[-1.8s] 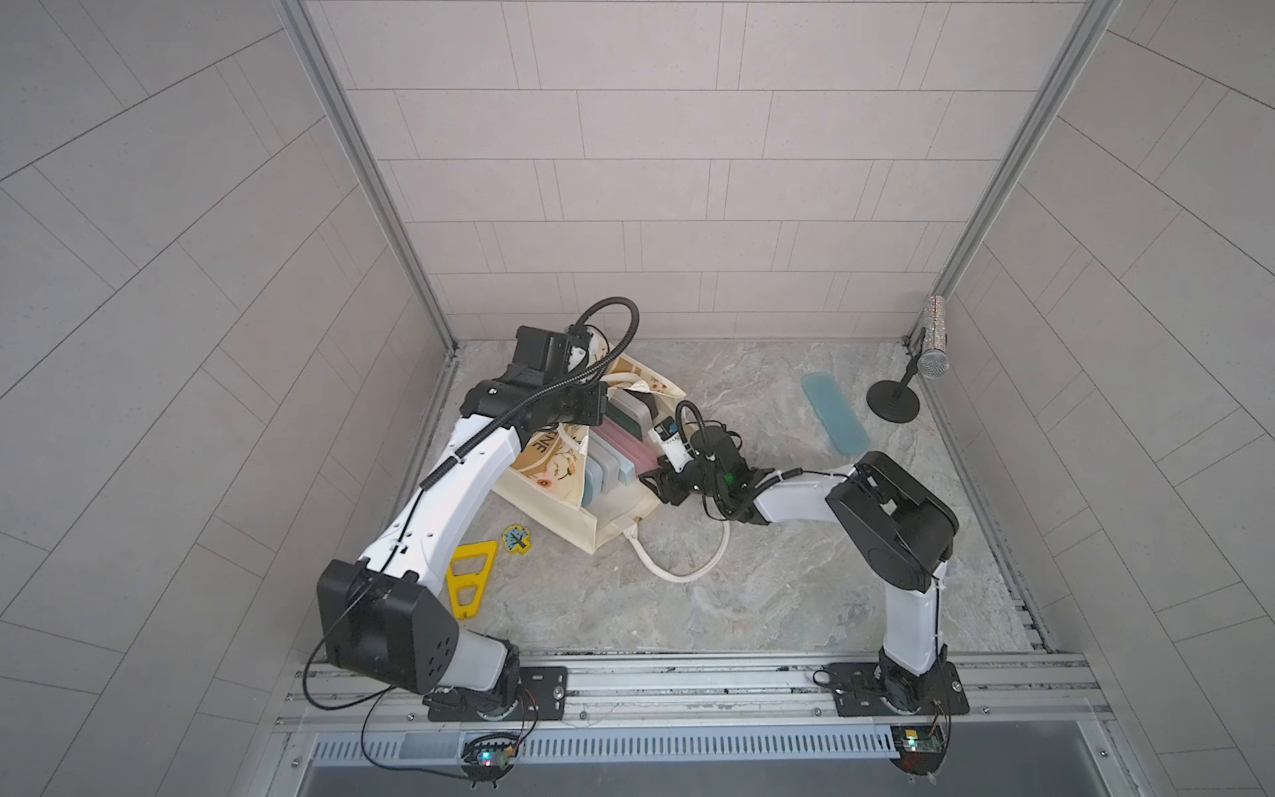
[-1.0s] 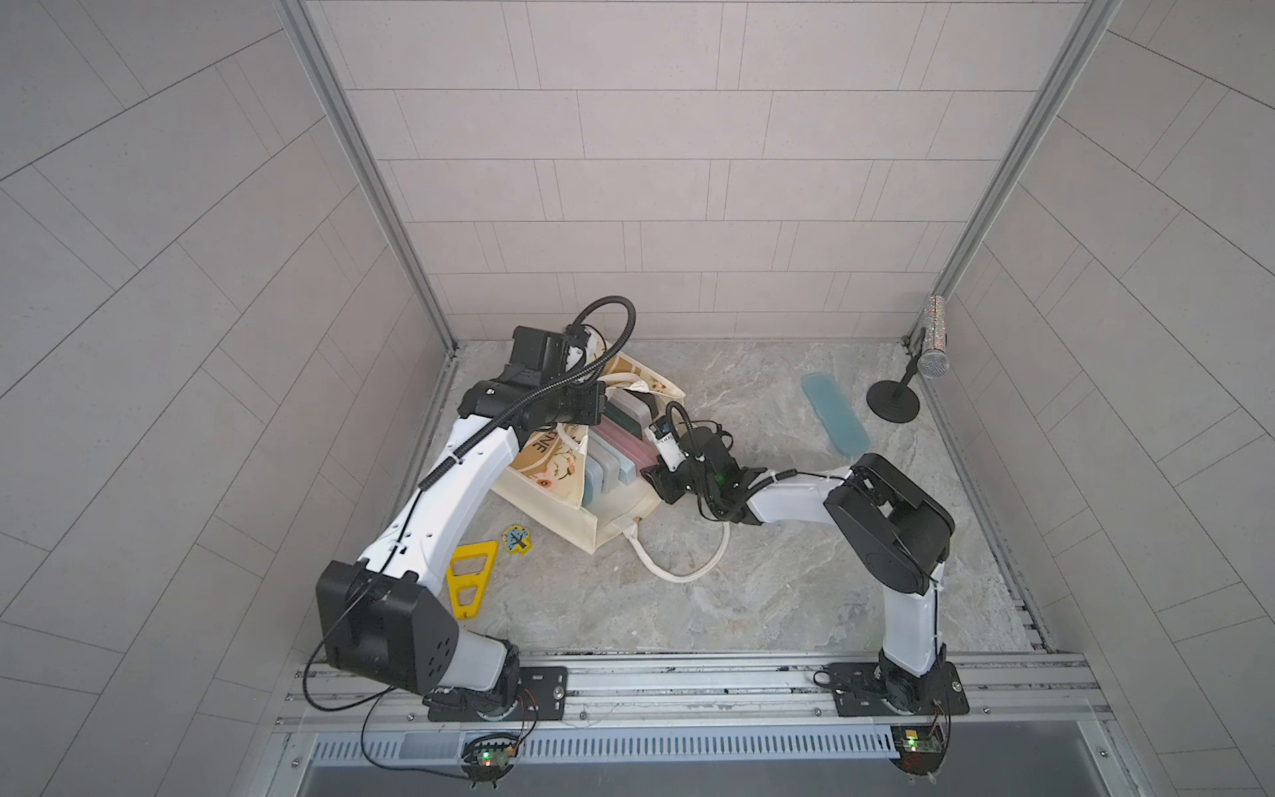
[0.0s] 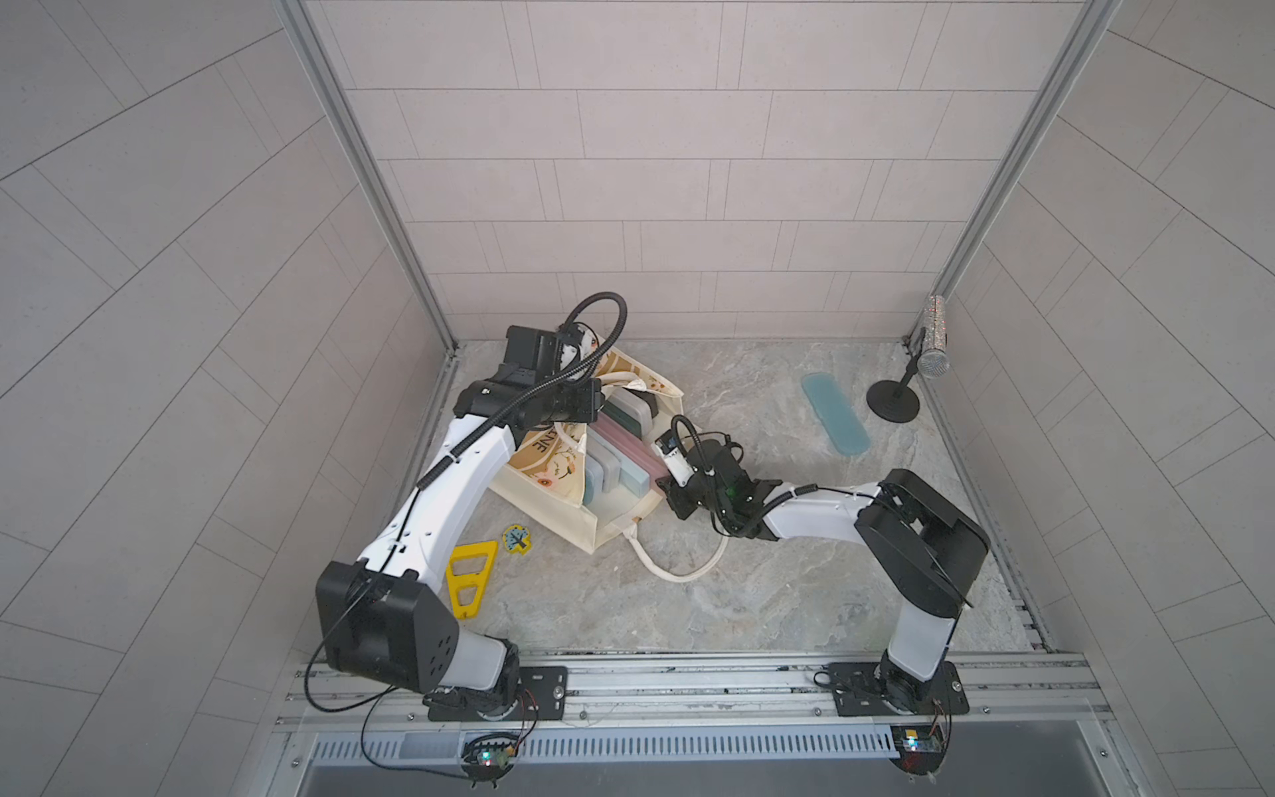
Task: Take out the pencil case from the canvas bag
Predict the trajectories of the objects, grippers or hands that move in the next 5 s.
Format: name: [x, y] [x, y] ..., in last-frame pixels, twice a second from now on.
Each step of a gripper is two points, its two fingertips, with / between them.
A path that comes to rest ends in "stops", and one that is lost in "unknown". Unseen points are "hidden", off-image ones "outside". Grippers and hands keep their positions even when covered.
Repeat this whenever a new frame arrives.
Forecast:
cream canvas tote bag: [592, 456] [592, 456] [590, 456] [590, 455] [590, 451] [575, 433] [577, 433] [584, 438] stops
pink pencil case: [626, 444] [626, 444] [624, 440] [632, 434] [651, 434] [726, 446] [756, 437] [772, 423] [788, 409] [791, 412] [791, 420]
left gripper: [594, 400]/[594, 408] [594, 400]/[594, 408] [594, 400]/[594, 408] [593, 400]/[593, 408] [590, 395]/[590, 403] [580, 371]/[579, 379] stops
right gripper: [655, 482]/[667, 470] [654, 482]/[666, 469] [652, 475]/[664, 464] [657, 462]/[669, 452] [686, 480]/[698, 469] [744, 494]/[759, 483] [767, 477]/[782, 467] [780, 452]/[794, 442] [792, 428]/[806, 418] [795, 439]/[809, 429] [799, 446]/[819, 428]

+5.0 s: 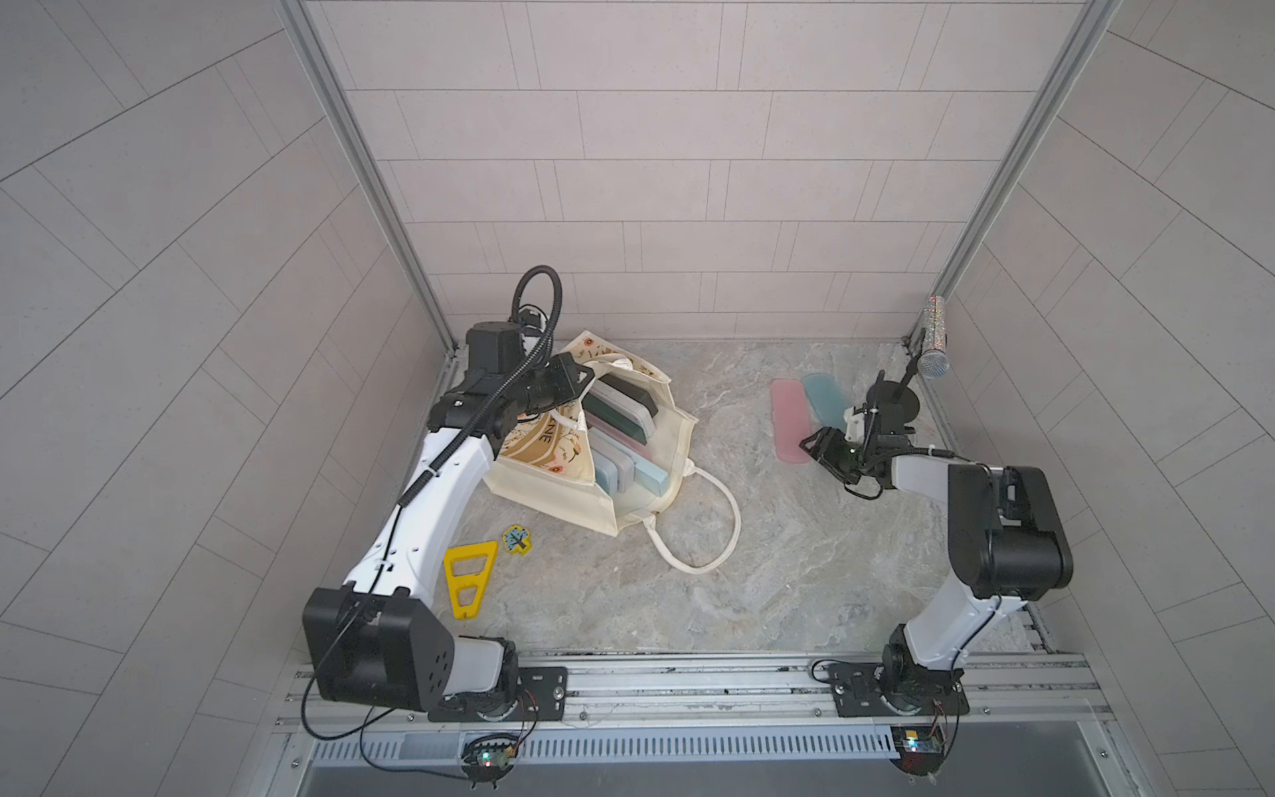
left gripper: [588, 373]/[586, 381] [586, 377]/[584, 385] [584, 395]/[582, 403] [590, 403]/[588, 411] stops
right gripper: [799, 446]/[819, 428] [757, 450]/[779, 444] [684, 503]/[703, 488] [645, 512]/[662, 498] [623, 497]/[639, 484] [640, 490]/[653, 478] [633, 476]/[647, 466] stops

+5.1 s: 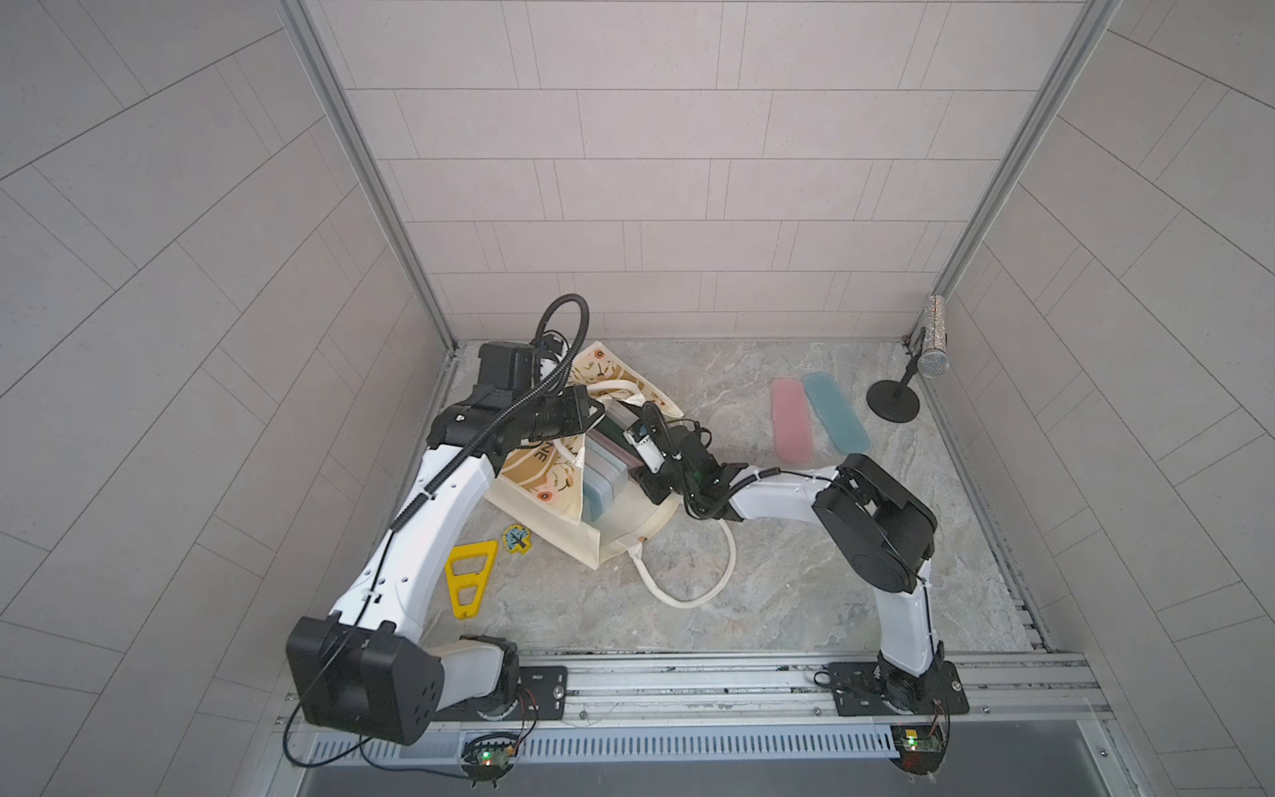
cream canvas tote bag: [590, 460] [581, 442] [573, 423] [558, 413] [536, 418] stops
pink pencil case: [610, 448] [652, 444] [695, 439] [746, 439] [762, 432] [744, 418] [738, 424] [733, 424] [733, 424] [736, 424] [747, 424]
pale blue translucent pencil case: [596, 462] [586, 441] [576, 419] [562, 408] [543, 416] stops
left gripper: [600, 406]/[598, 414] [593, 385]/[592, 393] [587, 364]/[585, 372] [575, 353]/[573, 361] [553, 363]/[551, 371] [537, 370]/[535, 378] stops
right gripper: [628, 472]/[640, 462] [668, 471]/[681, 462] [709, 471]/[722, 462] [754, 466]/[770, 458] [765, 453]/[781, 444] [746, 434]/[762, 424] [744, 430]/[757, 422] [714, 428]/[724, 428] [710, 434]/[719, 434] [710, 442]/[718, 442] [721, 452]/[729, 450]

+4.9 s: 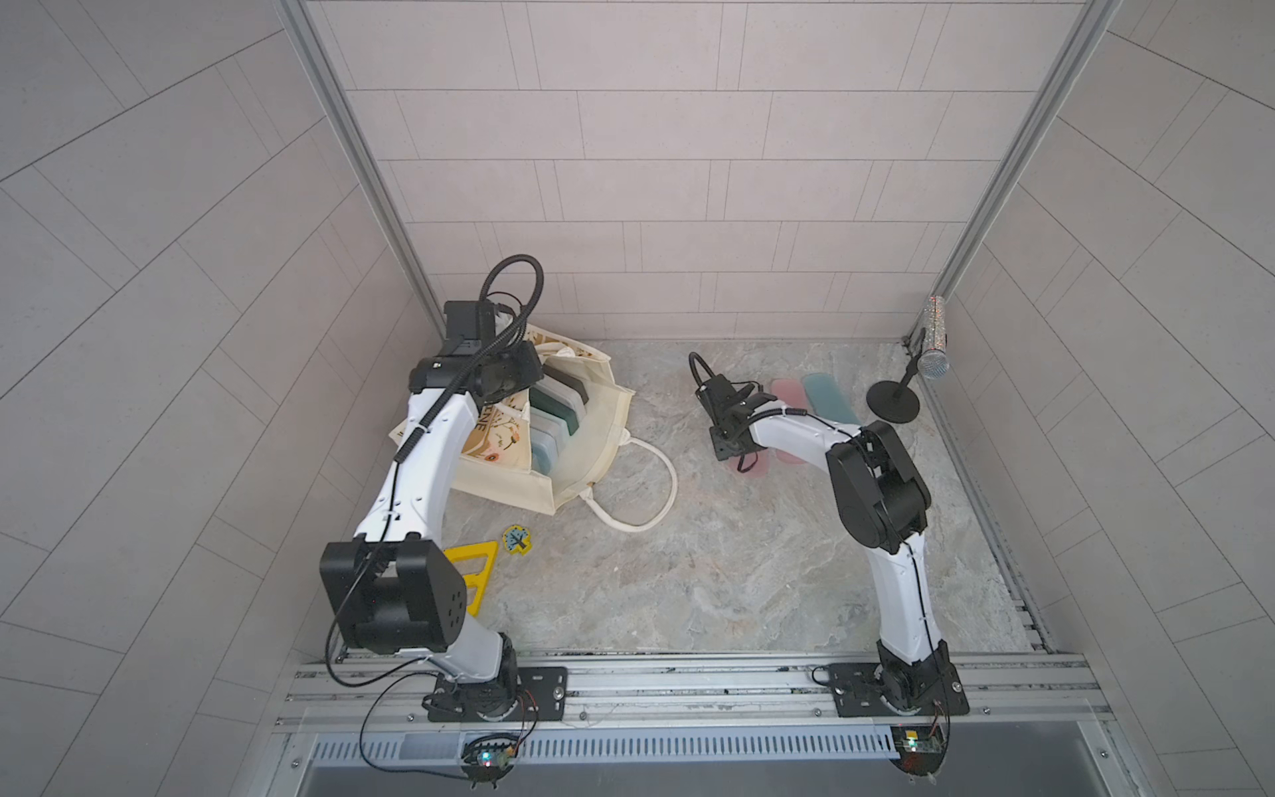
cream canvas tote bag: [530, 422] [530, 422] [530, 422] [533, 424] [541, 429] [556, 443] [568, 458] [575, 470] [578, 476] stops
pink pencil case: [745, 424] [755, 421] [765, 418] stops
pale blue translucent pencil case: [538, 422] [538, 422] [538, 422] [541, 424] [548, 427] [562, 440] [573, 454] [579, 463] [582, 469] stops
left gripper: [538, 369]/[536, 377] [538, 369]/[536, 377] [538, 369]/[536, 377] [542, 370]/[540, 378] [553, 374]/[551, 382] [564, 390]/[562, 398] [574, 407]/[572, 415] [585, 419]/[583, 427] [588, 427]/[586, 435] stops
right gripper: [719, 454]/[727, 452] [728, 444]/[736, 442] [738, 433]/[746, 432] [743, 426]/[754, 425] [744, 424]/[761, 422] [737, 426]/[758, 424] [702, 460]/[724, 453] [663, 498]/[685, 487] [639, 511]/[661, 498] [624, 506]/[647, 494] [598, 515]/[621, 499]

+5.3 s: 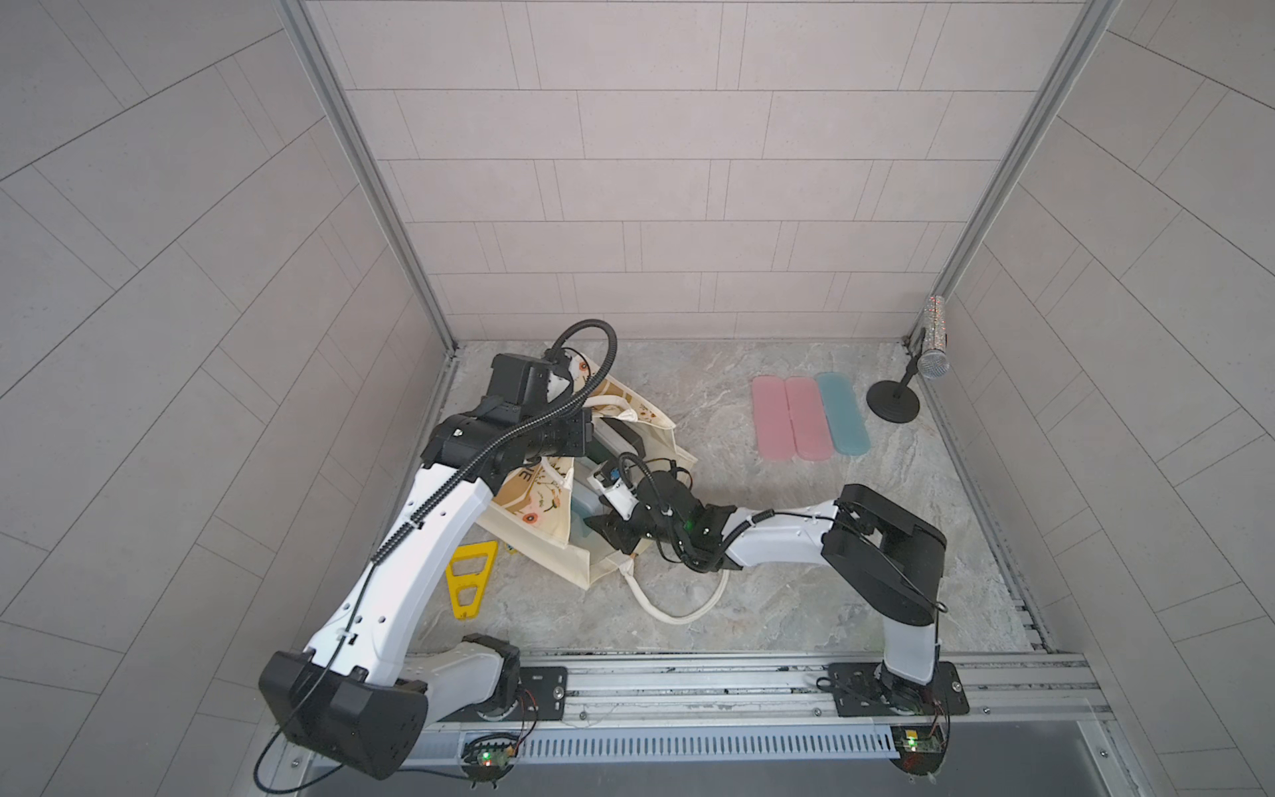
pale blue translucent pencil case: [584, 476] [584, 477] [583, 479] [581, 480] [579, 480] [577, 480] [575, 479] [581, 485] [581, 488] [587, 491] [610, 502]
right gripper: [584, 520]/[606, 502] [585, 519]/[606, 501] [584, 517]/[604, 499] [581, 512]/[600, 495] [576, 505]/[595, 491] [569, 500]/[589, 486] [565, 496]/[585, 483] [581, 504]/[598, 492] [587, 510]/[604, 497] [594, 515]/[611, 502] [630, 526]/[645, 514]

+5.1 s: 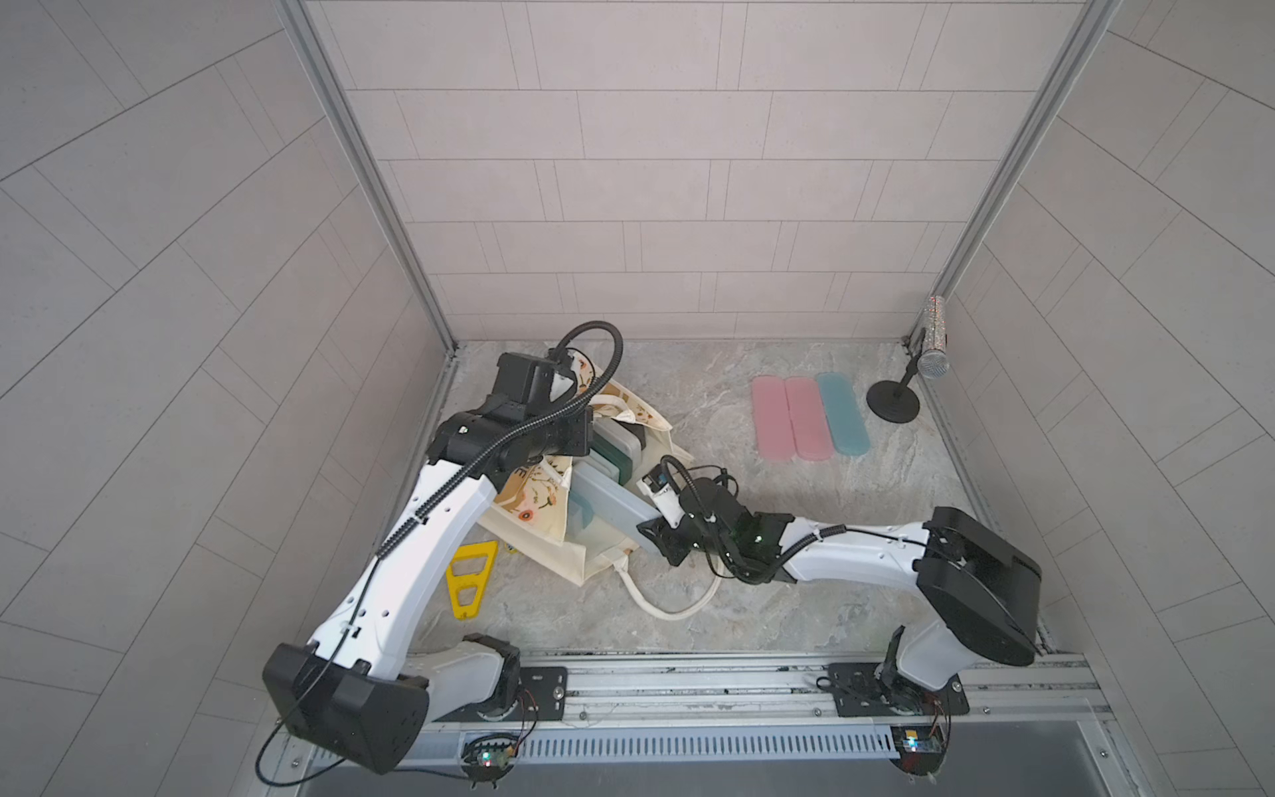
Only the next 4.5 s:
cream canvas tote bag: [576, 478] [563, 464] [555, 456] [554, 456] [554, 456] [550, 455] [533, 449] [512, 446] stops
pale blue translucent pencil case: [616, 504] [694, 479] [739, 445] [724, 410] [715, 412] [720, 417] [717, 421] [716, 423] [722, 424] [728, 424]
left gripper: [586, 432]/[584, 440] [576, 416]/[574, 424] [569, 408]/[567, 416] [567, 411]/[565, 419] [566, 412]/[564, 420] [561, 410]/[559, 418] [537, 407]/[534, 415] [522, 406]/[518, 414] stops
right gripper: [637, 528]/[653, 516] [706, 507]/[724, 499] [742, 473]/[761, 467] [720, 433]/[738, 427] [710, 430]/[727, 422] [712, 435]/[729, 427] [699, 430]/[711, 428] [684, 431]/[694, 431] [678, 439]/[688, 437] [686, 446]/[696, 444]

